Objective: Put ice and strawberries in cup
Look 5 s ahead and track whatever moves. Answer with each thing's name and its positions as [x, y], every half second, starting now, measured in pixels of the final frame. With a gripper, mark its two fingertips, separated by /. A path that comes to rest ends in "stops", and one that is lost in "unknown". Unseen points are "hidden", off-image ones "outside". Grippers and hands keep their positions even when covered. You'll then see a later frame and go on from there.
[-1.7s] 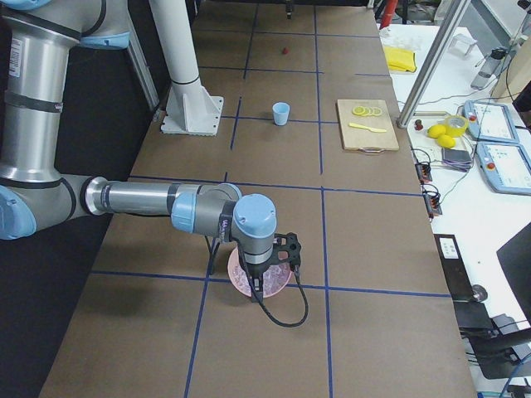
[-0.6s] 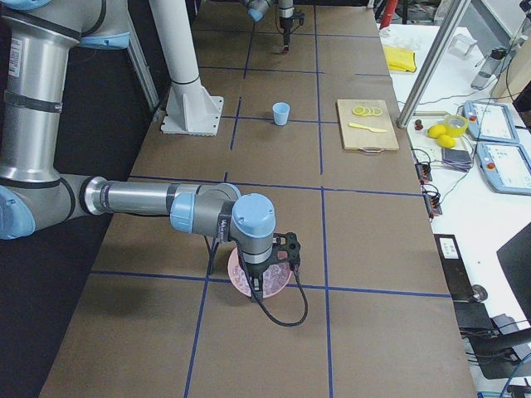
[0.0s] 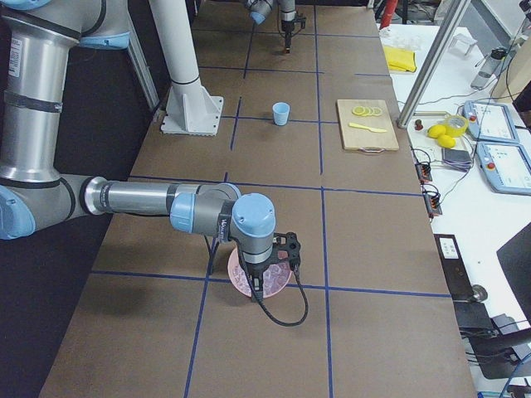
red strawberry: [285, 51] [285, 51] [285, 51] [285, 51] [285, 51] [285, 51] [284, 42] [284, 37] [283, 53] [283, 69] [283, 86]
robot's left gripper: [290, 47]/[289, 55] [289, 47]/[288, 54] [289, 47]/[288, 55] [289, 48]/[287, 55] [288, 49]/[287, 55] [287, 52]/[287, 54] [286, 46]/[285, 49] [287, 33]/[286, 36] [292, 37]/[291, 40] [287, 63]/[287, 67] [283, 89]/[284, 93]

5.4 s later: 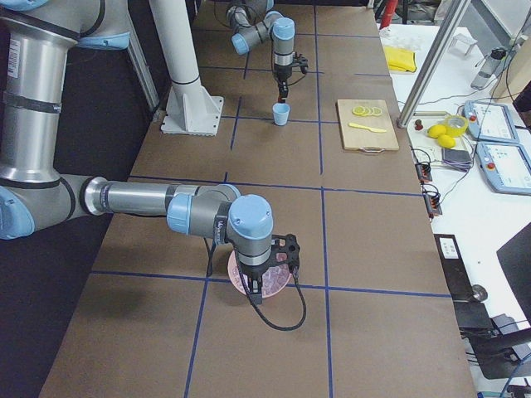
robot's left gripper: [282, 100]/[283, 104] [282, 100]/[283, 105] [282, 94]/[284, 105] [292, 73]/[291, 83] [309, 38]/[305, 47] [312, 7]/[308, 14] outside outside stops

